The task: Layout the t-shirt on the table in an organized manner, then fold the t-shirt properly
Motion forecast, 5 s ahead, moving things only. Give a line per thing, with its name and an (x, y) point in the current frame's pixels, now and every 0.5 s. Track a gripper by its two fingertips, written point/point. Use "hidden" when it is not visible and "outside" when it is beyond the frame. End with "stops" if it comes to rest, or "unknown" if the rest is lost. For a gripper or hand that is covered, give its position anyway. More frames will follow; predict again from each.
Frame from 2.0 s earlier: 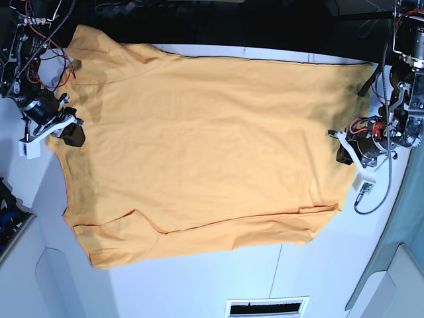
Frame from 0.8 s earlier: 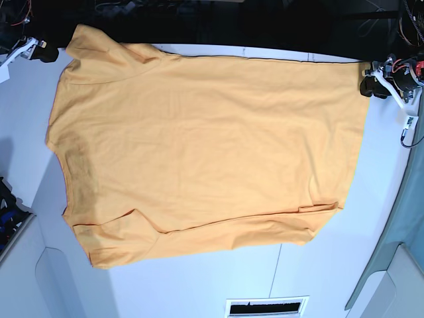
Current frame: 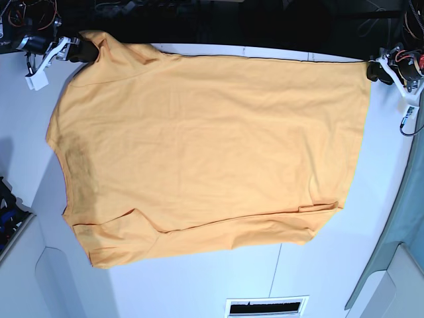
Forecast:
orange t-shirt: (202, 148) (202, 149) (203, 159) (200, 181) (199, 186) (199, 186) (199, 186) (195, 184) (187, 172) (181, 152) (179, 144)
robot's left gripper: (382, 88)/(368, 84) (370, 91)/(369, 91) (385, 110)/(384, 109) (377, 162)/(376, 161) (362, 172)/(361, 171) (366, 171)/(354, 168) (372, 157)/(356, 158) (346, 157)/(344, 157) (343, 124)/(342, 124) (340, 106)/(338, 106) (348, 113)/(336, 109)
robot's right gripper: (90, 64)/(81, 63) (76, 71)/(75, 71) (50, 119)/(49, 119) (45, 174)/(44, 174) (67, 174)/(67, 173) (42, 162)/(33, 157) (53, 138)/(40, 127) (70, 140)/(68, 139) (50, 118)/(49, 117) (39, 101)/(38, 100) (37, 104)/(29, 100)

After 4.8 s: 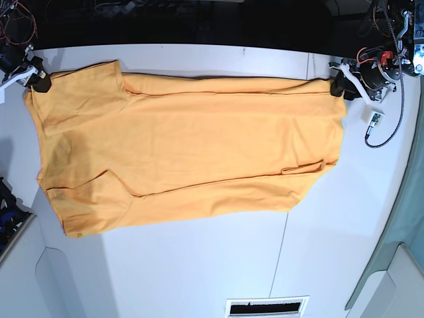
robot's left gripper: (344, 104)/(332, 101) (360, 133)/(347, 129) (358, 178)/(345, 175) (325, 180)/(313, 176) (322, 178)/(320, 178) (324, 191)/(323, 190) (321, 185)/(320, 185) (321, 174)/(320, 174) (321, 174)/(320, 174) (321, 174)/(320, 173) (324, 185)/(322, 184)
robot's right gripper: (41, 102)/(35, 99) (9, 122)/(1, 117) (7, 162)/outside (37, 190)/(28, 185) (41, 194)/(33, 189) (39, 201)/(31, 194) (45, 178)/(37, 172) (37, 167)/(29, 161) (34, 195)/(26, 189) (48, 192)/(42, 189) (43, 213)/(43, 212)

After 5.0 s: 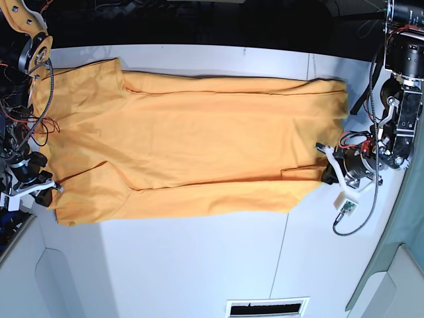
orange t-shirt: (183, 142) (184, 139) (185, 136) (185, 133) (185, 128) (184, 124) (183, 119) stops
robot's left gripper: (324, 185)/(322, 184) (356, 244)/(355, 243) (352, 211)/(350, 210) (361, 194)/(360, 193) (355, 164)/(354, 163) (356, 163)/(355, 161) (350, 132)/(350, 131) (343, 154)/(342, 153) (339, 156)/(338, 154) (344, 144)/(333, 129) (374, 197)/(373, 197)
robot's right gripper: (43, 213)/(43, 212) (35, 245)/(35, 245) (40, 212)/(40, 212) (21, 183)/(21, 183) (18, 166)/(17, 166) outside outside (20, 145)/(19, 145) (37, 167)/(36, 167) (43, 164)/(31, 160) (41, 165)/(35, 163)

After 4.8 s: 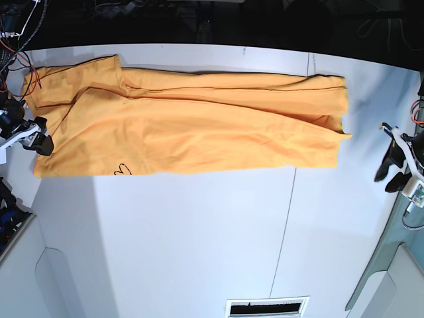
orange t-shirt: (185, 120) (185, 120) (185, 120) (185, 120) (185, 120) (185, 120) (182, 120) (174, 120) (189, 131) (158, 126) (152, 125)
robot's left gripper: (386, 194)/(374, 183) (331, 169)/(331, 168) (324, 129)/(324, 129) (354, 167)/(343, 160) (384, 153)/(367, 153) (353, 125)/(340, 127) (328, 121)/(313, 121) (315, 129)/(313, 128) (347, 166)/(345, 165) (223, 147)/(221, 145) (194, 141)/(181, 128)
robot's right gripper: (44, 164)/(32, 159) (40, 164)/(39, 164) (38, 164)/(38, 164) (38, 164)/(38, 164) (38, 164)/(38, 164) (39, 162)/(39, 162) (39, 162)/(39, 162) (40, 163)/(40, 163) (40, 162)/(40, 162) (40, 162)/(40, 162) (45, 167)/(35, 162)

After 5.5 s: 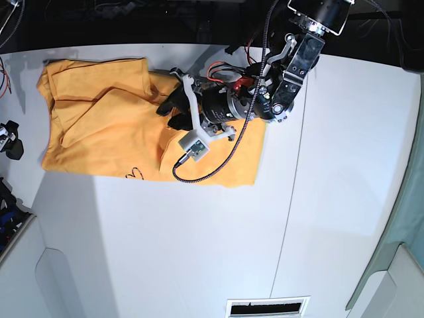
orange t-shirt: (152, 125) (152, 125) (152, 125) (147, 124) (130, 121) (128, 120) (157, 134) (174, 142) stops
robot's left gripper: (173, 134)/(160, 121) (160, 137)/(146, 124) (155, 146)/(142, 132) (224, 182)/(208, 171) (258, 133)/(243, 126) (223, 115)/(210, 105) (226, 116)/(212, 107) (236, 121)/(221, 113) (267, 125)/(252, 118) (274, 126)/(260, 119) (275, 125)/(261, 118)
robot's right gripper: (14, 167)/outside (55, 144)/(40, 135) (73, 138)/(68, 135) (65, 137)/(63, 136) (47, 137)/(45, 137) (47, 147)/(45, 147) (160, 171)/(158, 171) (226, 155)/(204, 167) (219, 186)/(197, 198) (132, 216)/(131, 216) (203, 181)/(202, 181)

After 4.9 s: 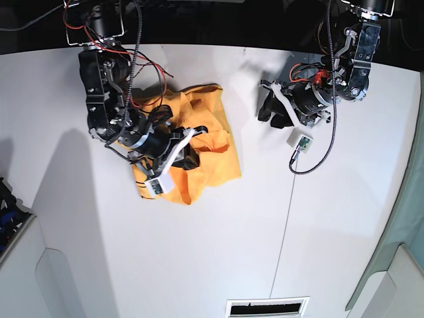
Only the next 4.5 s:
orange t-shirt: (178, 142) (177, 140) (176, 139) (177, 139) (177, 139) (189, 149) (192, 152) (192, 152) (188, 154) (199, 137)
robot's left gripper: (275, 126)/(261, 119) (275, 125)/(260, 118) (290, 126)/(279, 121) (290, 126)/(279, 122) (289, 126)/(279, 122) (290, 125)/(280, 121) (291, 145)/(289, 143) (193, 118)/(193, 118) (215, 122)/(214, 122) (256, 151)/(255, 151)
robot's right gripper: (189, 177)/(189, 177) (232, 229)/(232, 230) (175, 203)/(175, 203) (200, 186)/(183, 188) (208, 179)/(207, 179) (246, 233)/(234, 237) (207, 231)/(196, 234) (158, 228)/(158, 228) (144, 186)/(144, 186) (171, 129)/(171, 129)

